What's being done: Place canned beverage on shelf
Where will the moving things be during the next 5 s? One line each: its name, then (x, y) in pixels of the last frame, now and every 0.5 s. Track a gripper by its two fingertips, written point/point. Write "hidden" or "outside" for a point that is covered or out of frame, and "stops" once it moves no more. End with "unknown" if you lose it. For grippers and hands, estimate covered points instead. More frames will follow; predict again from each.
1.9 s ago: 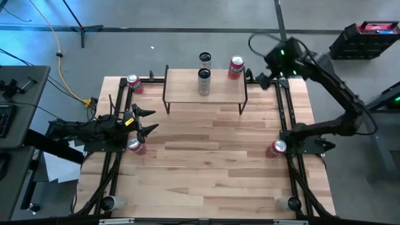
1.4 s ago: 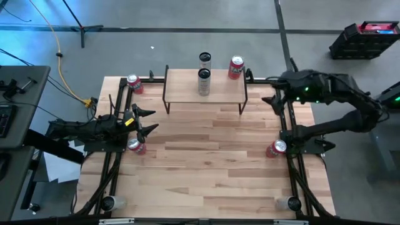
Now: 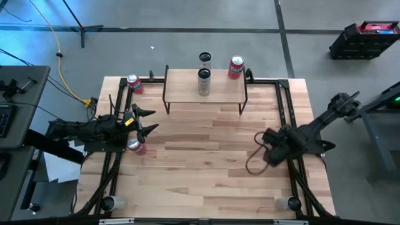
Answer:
red soda can: hidden (276, 149) (276, 149) (276, 149) (276, 149) (275, 149) (272, 149) (268, 150) (266, 150) (263, 150) (262, 151)
robot's right gripper: (268, 151)/(277, 138) (271, 138)/(282, 129) (272, 138)/(283, 128) (270, 147)/(281, 138) (273, 150)/(284, 142) (271, 150)/(284, 144) (264, 151)/(277, 145) (261, 156)/(273, 151) (258, 154)/(271, 152) (257, 154)/(271, 154) (256, 152)/(270, 156)

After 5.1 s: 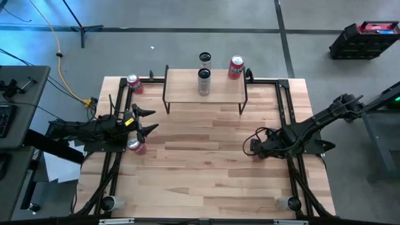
red soda can: (262, 151) (258, 149) (243, 128) (232, 102) (229, 89) (229, 87) (231, 86) (235, 88) stops
robot's right gripper: (257, 152)/(270, 155) (255, 153)/(267, 151) (244, 133)/(253, 127) (233, 100)/(238, 88) (234, 90)/(237, 79) (234, 92)/(235, 81) (236, 91)/(238, 80) (238, 92)/(240, 82) (236, 91)/(240, 78) (239, 89)/(243, 77) (243, 86)/(249, 73)

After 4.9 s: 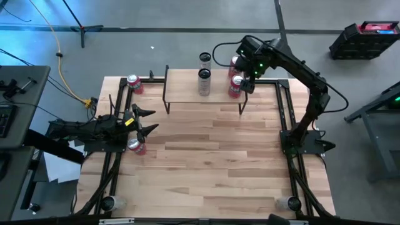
robot's right gripper: (243, 87)/(248, 74) (246, 81)/(253, 68) (243, 76)/(251, 63) (234, 69)/(242, 55) (227, 83)/(231, 68) (233, 88)/(237, 73) (238, 88)/(243, 73) (249, 80)/(258, 66) (242, 88)/(252, 74) (210, 102)/(218, 85) (194, 87)/(208, 78)

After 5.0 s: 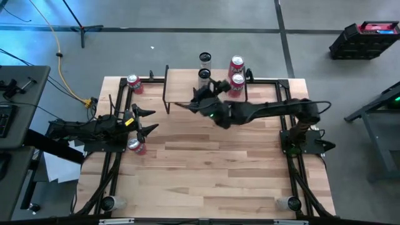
robot's right gripper: (194, 87)/(208, 78) (196, 95)/(211, 91) (199, 106)/(213, 103) (194, 107)/(207, 99) (192, 96)/(200, 80) (196, 81)/(198, 66) (200, 82)/(204, 68) (202, 78)/(207, 65) (200, 82)/(204, 69) (200, 81)/(203, 71) (203, 81)/(206, 71)

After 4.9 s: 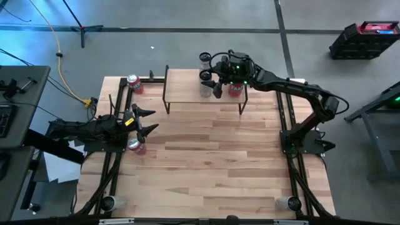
slim silver can with black lid: (206, 84) (211, 83) (213, 84) (214, 84) (216, 84) stops
robot's right gripper: (202, 81)/(205, 71) (207, 80)/(210, 70) (213, 79)/(216, 69) (212, 80)/(216, 70) (213, 81)/(216, 71) (213, 82)/(216, 72) stops

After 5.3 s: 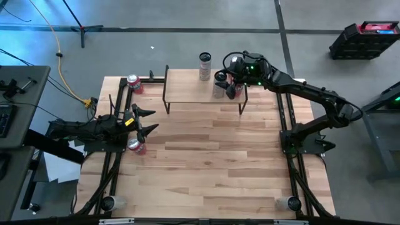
robot's right gripper: (215, 83)/(219, 72) (215, 82)/(219, 73) (214, 82)/(218, 74) (215, 82)/(219, 73) (214, 83)/(219, 72) (214, 81)/(218, 70) (213, 74)/(218, 63) (204, 60)/(211, 49) (196, 57)/(205, 45) (199, 55)/(210, 45) (199, 58)/(210, 49)

